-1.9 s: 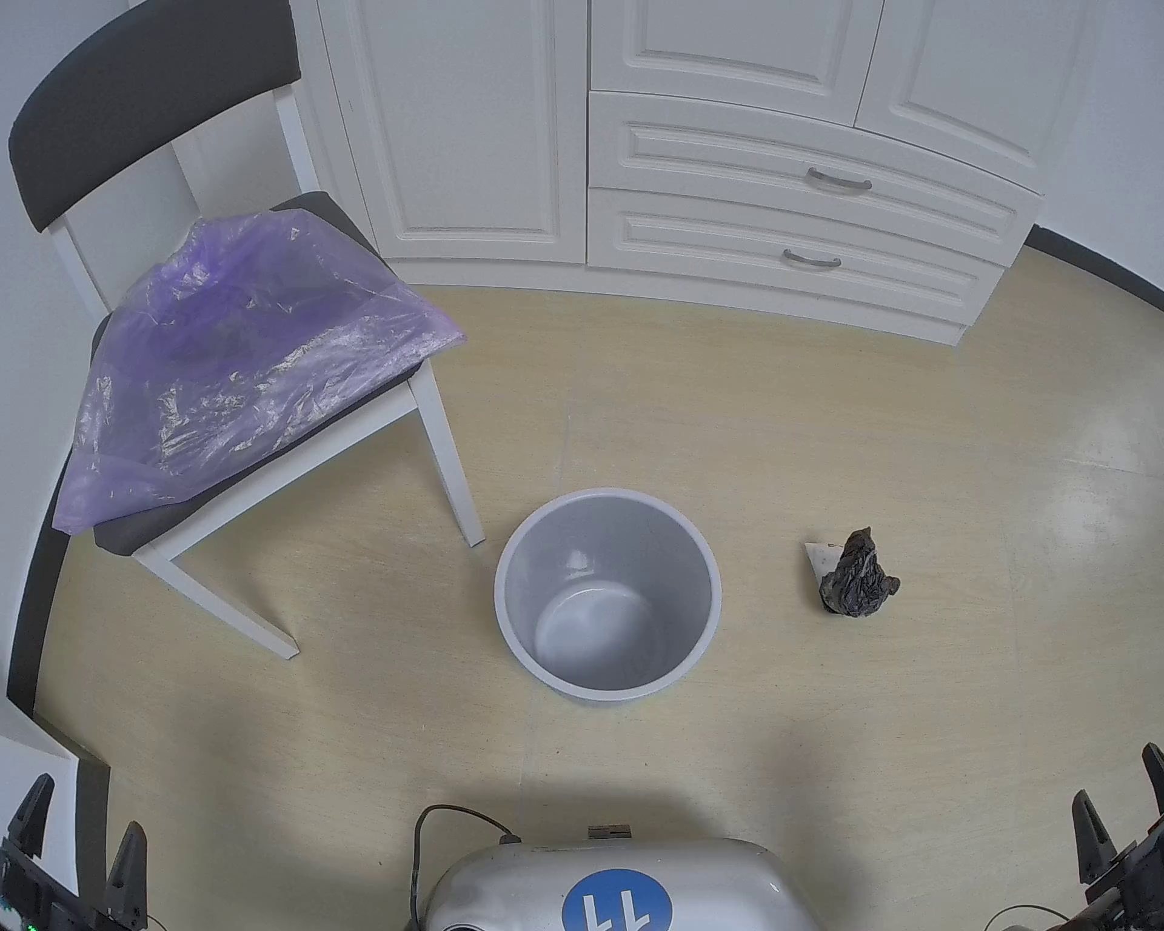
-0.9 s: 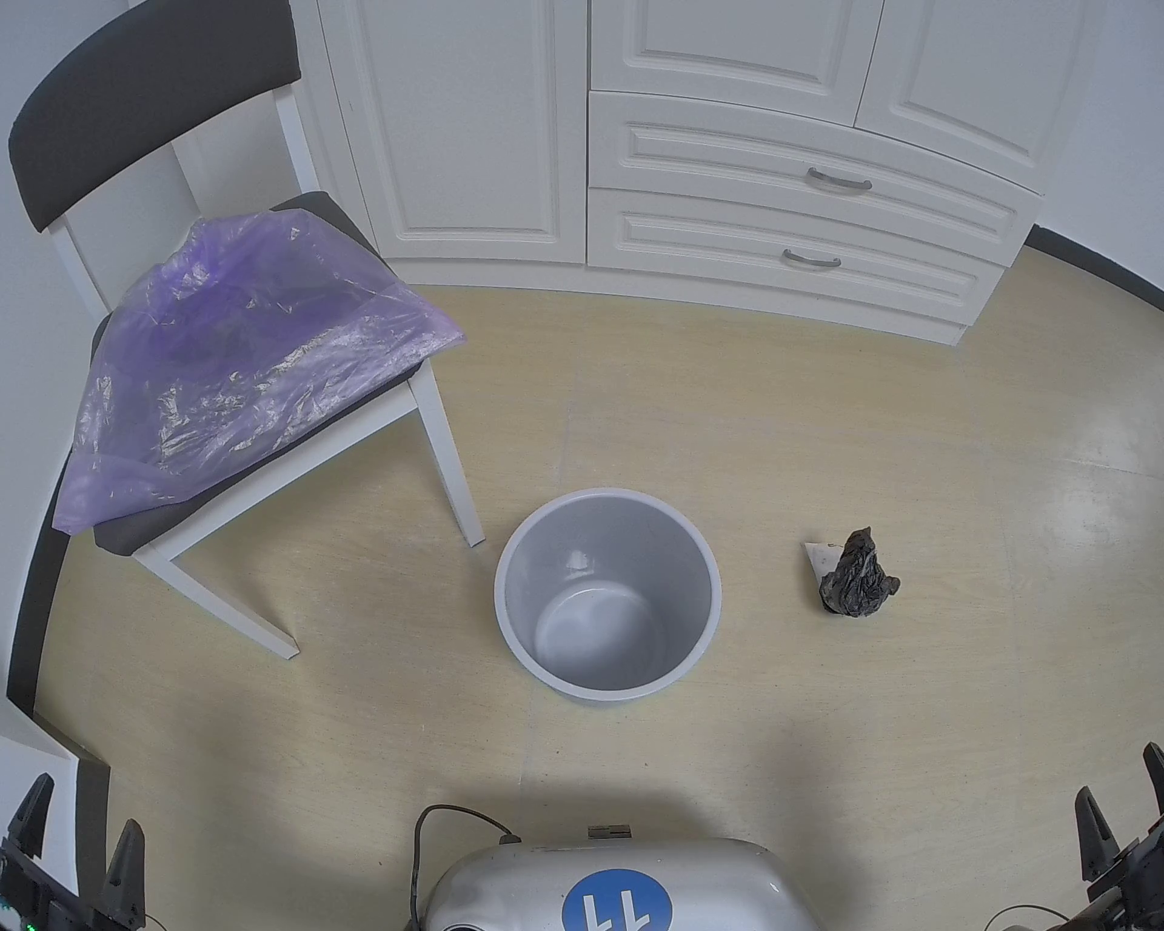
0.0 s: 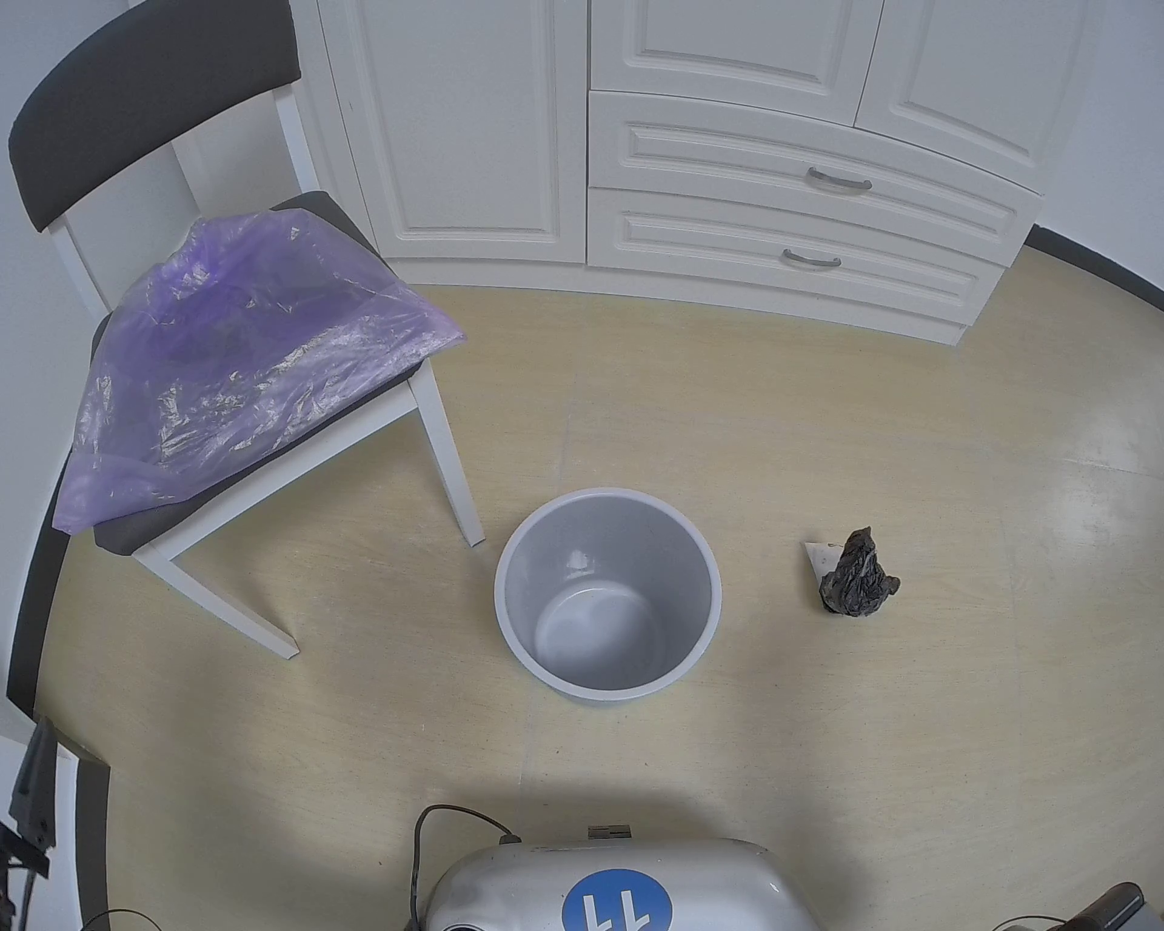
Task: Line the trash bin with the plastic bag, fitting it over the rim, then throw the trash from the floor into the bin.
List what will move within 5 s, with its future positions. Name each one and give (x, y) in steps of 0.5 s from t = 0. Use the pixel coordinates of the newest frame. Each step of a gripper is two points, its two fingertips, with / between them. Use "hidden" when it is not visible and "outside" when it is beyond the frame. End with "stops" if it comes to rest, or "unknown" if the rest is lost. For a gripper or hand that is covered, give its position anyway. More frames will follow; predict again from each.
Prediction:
robot's left gripper: outside/(47, 719) outside/(39, 608) outside/(58, 588) (17, 492)/(85, 562) (21, 483)/(85, 549) (3, 448)/(65, 509) outside/(57, 471) outside/(65, 531) outside/(59, 542) outside/(63, 516) (30, 459)/(100, 490)
robot's right gripper: outside (1150, 432)/outside (1103, 427)/(1157, 452) (1094, 434)/(1149, 456) (1092, 435)/(1147, 456) (1104, 427)/(1156, 451) (1109, 424)/(1159, 449) (1108, 426)/(1159, 450) (1110, 425)/(1160, 449) (1114, 422)/(1163, 446) (1119, 418)/outside

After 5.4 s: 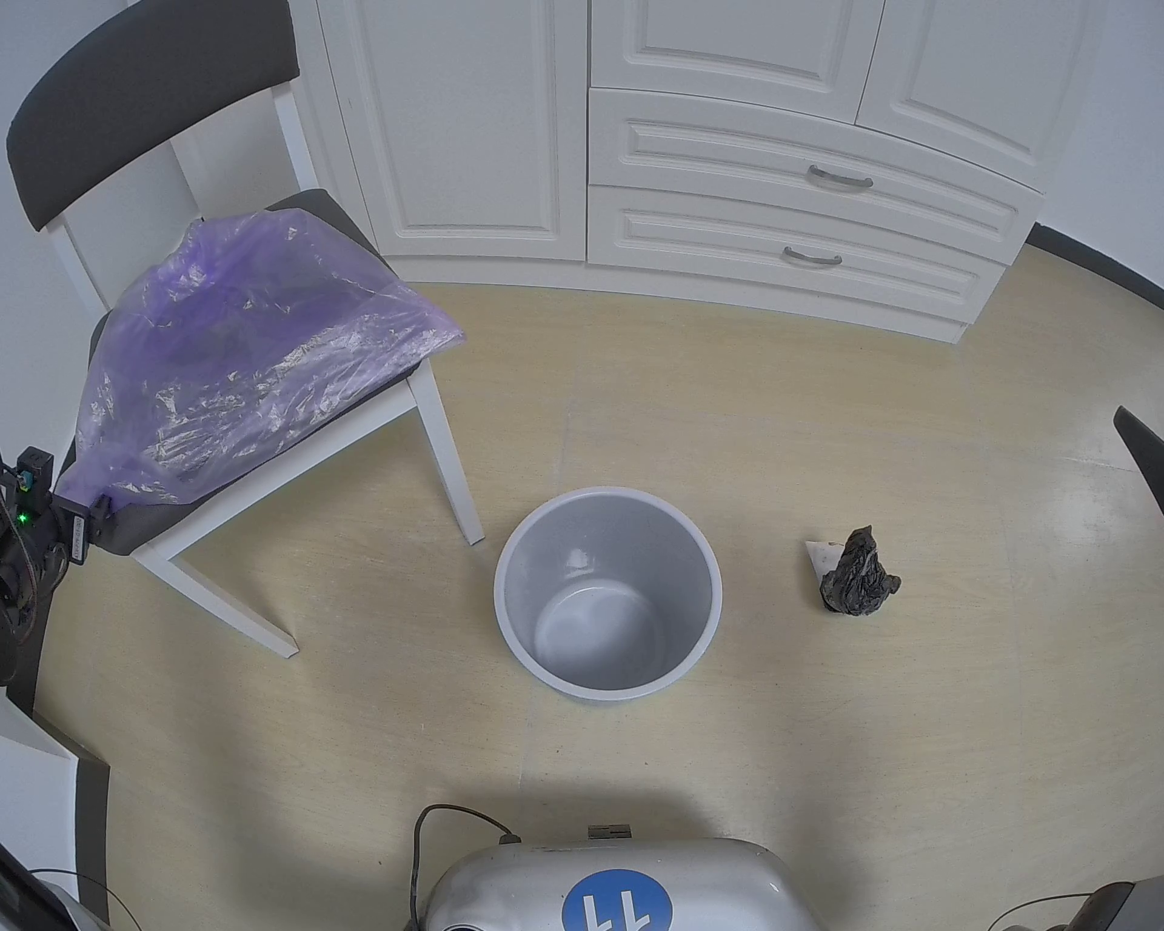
purple plastic bag: (245, 355) (241, 351) (240, 349) (235, 354) (233, 357) (233, 358) (231, 356) (229, 352) (244, 354) (273, 359) (297, 305)
robot's left gripper: (31, 472)/(101, 499) (14, 457)/(81, 476) (13, 453)/(79, 467) (15, 469)/(80, 484) (0, 478)/(62, 491) (14, 456)/(77, 465) (9, 425)/(74, 439) (49, 436)/(52, 437) (67, 399)/(71, 399) (171, 265)/(176, 265) (194, 115)/(199, 112)
robot's right gripper: (1124, 414)/outside (1124, 414)/outside (1123, 416)/outside (1124, 416)/outside (1125, 415)/outside (1126, 413)/outside (1131, 409)/outside (1127, 412)/outside (1069, 391)/(1120, 416) (883, 463)/(969, 460) (744, 657)/(856, 603)

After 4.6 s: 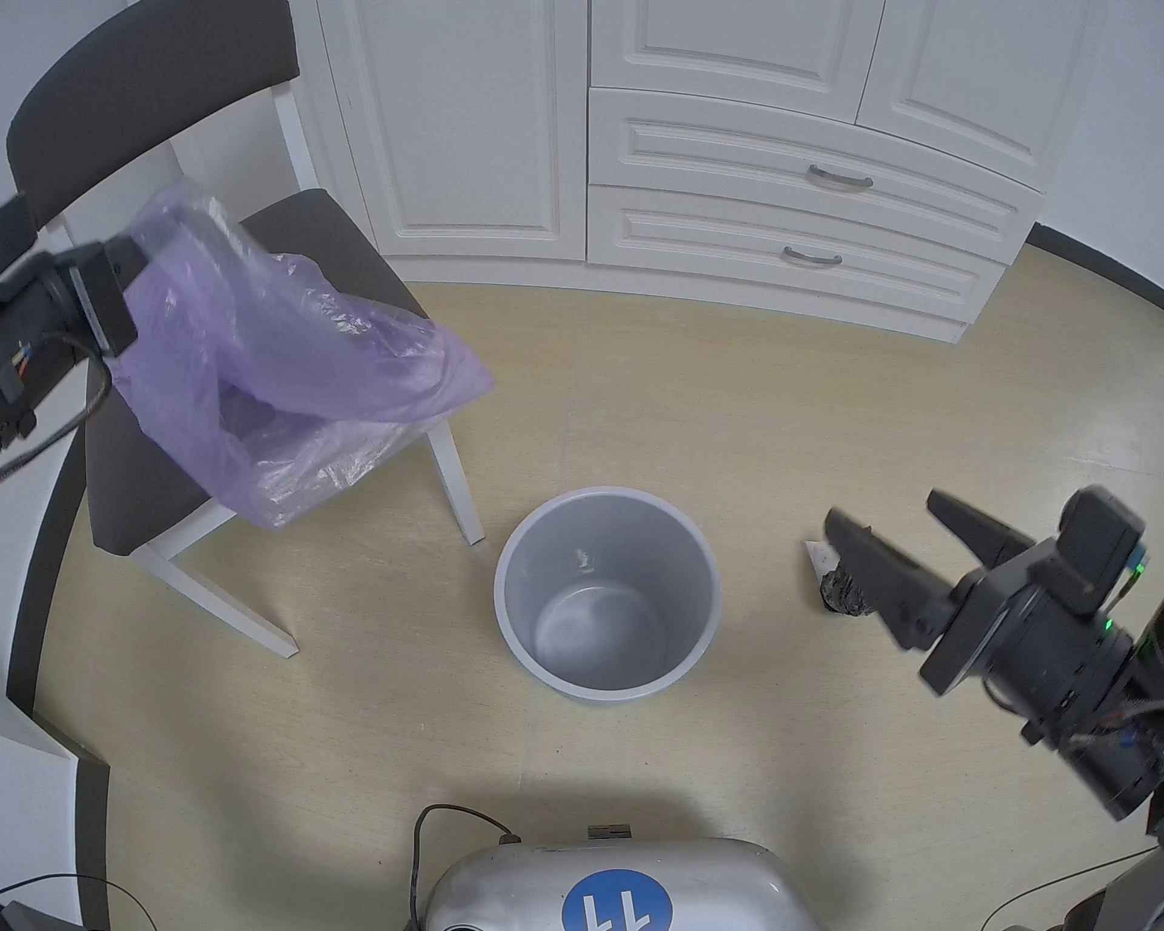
purple plastic bag: (278, 360) (302, 291) (320, 305) (337, 322) (331, 358) (333, 369) (347, 386) (417, 464) (486, 545) (615, 560) (595, 555)
robot's left gripper: (175, 214)/(180, 213) (201, 100)/(207, 97) (231, 69)/(237, 65) (225, 49)/(231, 44) (228, 2)/outside outside outside (235, 57)/(240, 51) (265, 275)/(271, 273) (309, 428)/(315, 428) (295, 480)/(300, 480)
robot's right gripper: (837, 519)/(933, 499) (732, 655)/(844, 603) (640, 645)/(760, 606) (557, 658)/(679, 628) (545, 598)/(665, 590) (545, 555)/(664, 565) (543, 560)/(652, 571) (641, 526)/(648, 527) (760, 529)/(766, 529) (871, 430)/(876, 431) (891, 490)/(896, 490)

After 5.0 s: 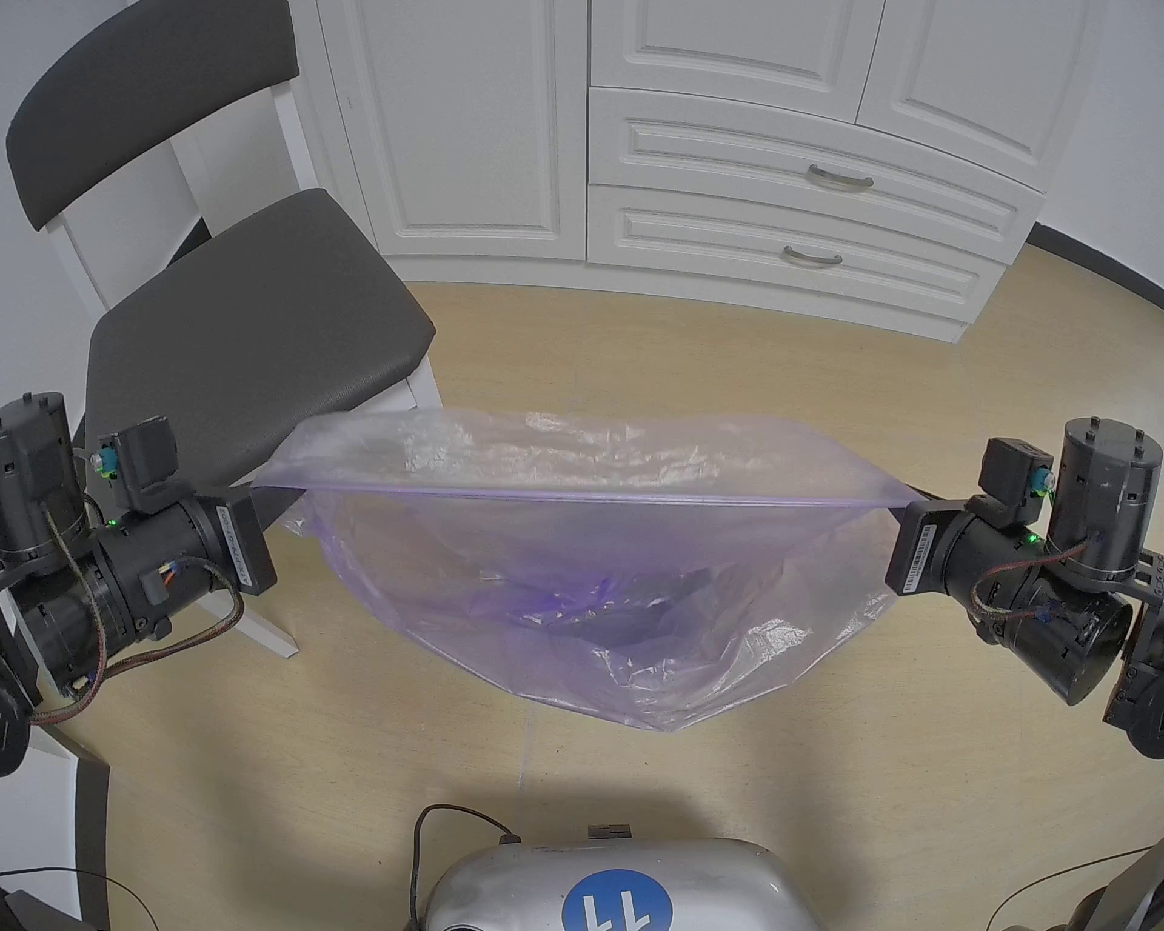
purple plastic bag: (595, 555) (606, 593) (607, 609) (612, 574) (607, 575) (613, 575) (624, 573) (645, 554) (656, 548) (658, 560) (660, 571)
robot's left gripper: (295, 480)/(300, 480) (288, 496)/(293, 497) (265, 510)/(269, 511) (267, 460)/(272, 461) (329, 427)/(334, 428) (433, 392)/(440, 393) (378, 425)/(384, 426) (264, 451)/(270, 453) (251, 397)/(257, 399) (403, 377)/(410, 379) (570, 462)/(579, 466)
robot's right gripper: (891, 490)/(896, 490) (906, 522)/(911, 521) (935, 569)/(940, 566) (947, 531)/(952, 528) (911, 506)/(916, 503) (840, 464)/(845, 462) (872, 499)/(878, 496) (982, 531)/(987, 527) (1009, 548)/(1014, 544) (951, 535)/(956, 527) (777, 565)/(784, 560)

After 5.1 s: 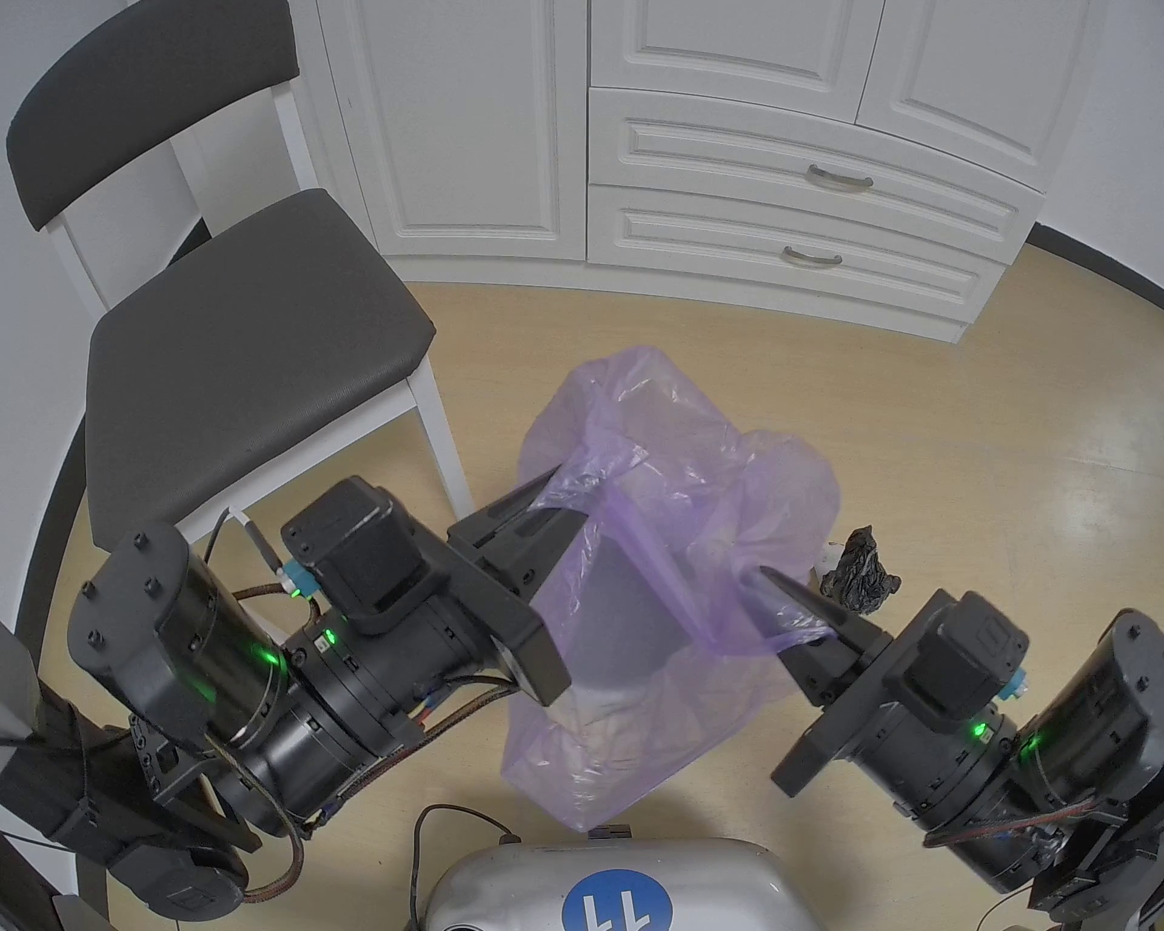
purple plastic bag: (660, 573) (639, 590) (631, 598) (667, 578) (670, 591) (655, 595) (657, 593) (692, 611) (680, 618) (668, 625) (655, 628)
robot's left gripper: (585, 472)/(593, 476) (597, 488)/(605, 491) (603, 455)/(610, 456) (626, 485)/(632, 486) (607, 466)/(613, 467) (595, 440)/(602, 441) (624, 447)/(630, 447) (658, 480)/(663, 480) (623, 485)/(627, 484) (637, 494)/(641, 493) (628, 495)/(632, 495)
robot's right gripper: (748, 582)/(754, 577) (731, 572)/(737, 569) (783, 526)/(789, 523) (824, 532)/(829, 530) (811, 579)/(816, 576) (789, 555)/(794, 554) (810, 548)/(814, 548) (845, 566)/(849, 565) (815, 587)/(819, 586) (792, 616)/(797, 614) (760, 651)/(765, 648)

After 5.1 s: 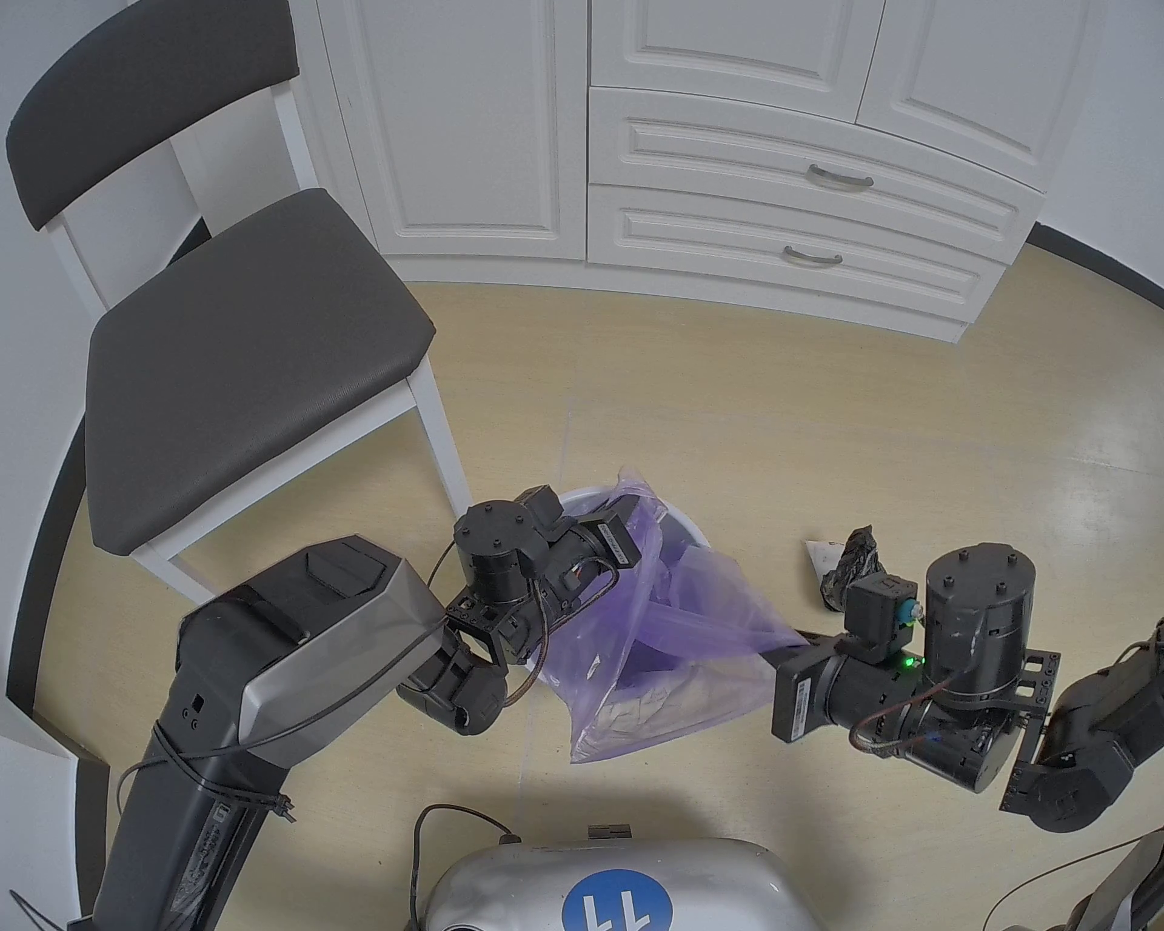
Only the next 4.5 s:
purple plastic bag: (653, 627) (629, 613) (626, 606) (614, 593) (615, 605) (621, 620) (615, 635) (615, 626) (616, 618) (617, 611)
robot's left gripper: (627, 495)/(631, 494) (599, 493)/(603, 492) (547, 504)/(551, 503) (470, 540)/(474, 539) (446, 601)/(450, 601) (447, 629)/(452, 630) (434, 605)/(438, 605) (437, 576)/(441, 576) (446, 549)/(450, 549) (446, 547)/(451, 547)
robot's right gripper: (757, 635)/(762, 633) (743, 580)/(747, 579) (729, 523)/(733, 524) (736, 488)/(740, 489) (770, 482)/(774, 484) (804, 555)/(808, 554) (813, 615)/(817, 613) (813, 650)/(817, 648) (816, 606)/(820, 605) (818, 609)/(821, 608)

